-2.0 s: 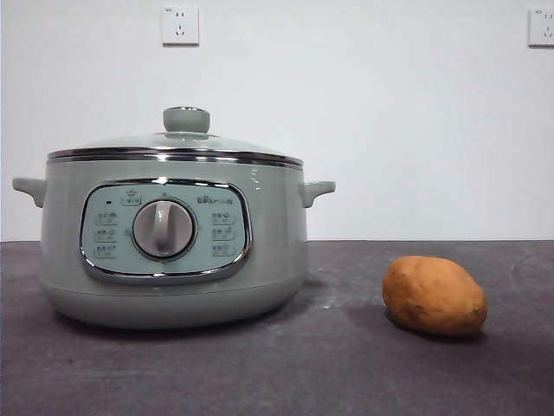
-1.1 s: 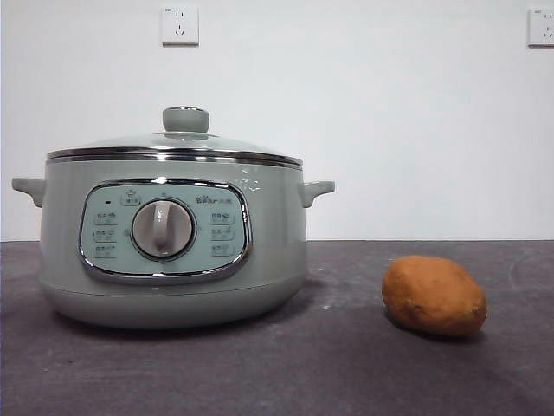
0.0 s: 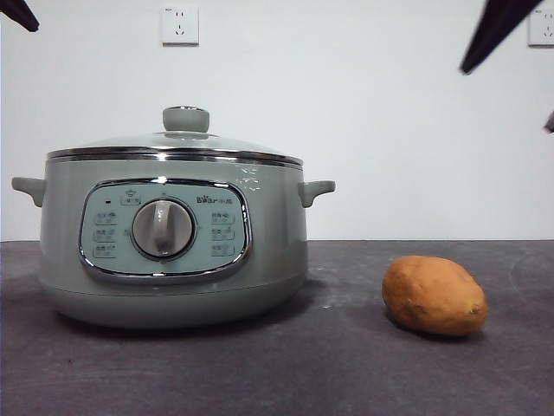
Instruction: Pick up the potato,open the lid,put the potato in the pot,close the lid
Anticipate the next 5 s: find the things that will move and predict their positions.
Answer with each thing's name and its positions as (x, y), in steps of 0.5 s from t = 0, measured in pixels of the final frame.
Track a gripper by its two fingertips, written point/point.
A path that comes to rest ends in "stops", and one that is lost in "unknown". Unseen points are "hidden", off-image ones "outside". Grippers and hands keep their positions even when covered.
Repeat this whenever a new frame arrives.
orange-brown potato: (435, 296) (435, 296) (441, 292) (460, 268) (486, 203) (494, 192) (486, 189) (420, 133) (360, 76) hidden hidden
glass pot lid with knob: (176, 143) (176, 143) (176, 143) (176, 143) (176, 143) (176, 143) (157, 96) (135, 41) hidden hidden hidden
left gripper: (33, 31)/(38, 26) (34, 29)/(39, 24) (35, 30)/(40, 25) (56, 41)/(72, 28) (128, 87)/(183, 57) (163, 132)/(214, 123) (148, 77)/(187, 73) (124, 16)/(161, 12) outside outside outside
right gripper: (464, 72)/(548, 130) (392, 202)/(484, 217) (389, 287)/(474, 280) (414, 269)/(485, 254) (438, 201)/(513, 188) (448, 191)/(524, 176) (439, 188)/(516, 174) (380, 126)/(452, 122) (272, 117)/(333, 122) (160, 221)/(212, 226) (147, 216)/(236, 227)

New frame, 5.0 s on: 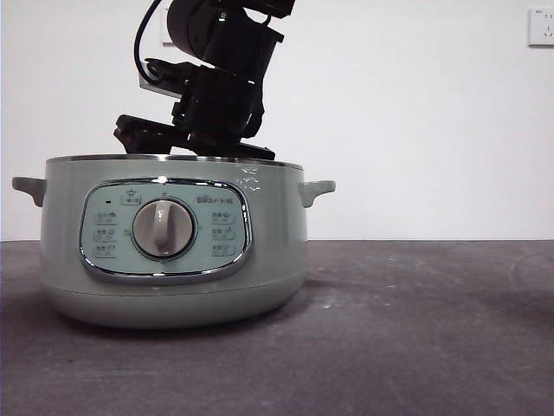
glass pot lid with knob: hidden (50, 12) (166, 98) (177, 142) stops
left gripper: outside outside (156, 74)/(199, 69) (171, 130)/(211, 124) (165, 132)/(210, 126) (157, 135)/(215, 129) outside outside outside outside outside
right gripper: (143, 225)/(232, 236) (250, 11)/(320, 23) outside outside outside outside outside outside outside outside outside

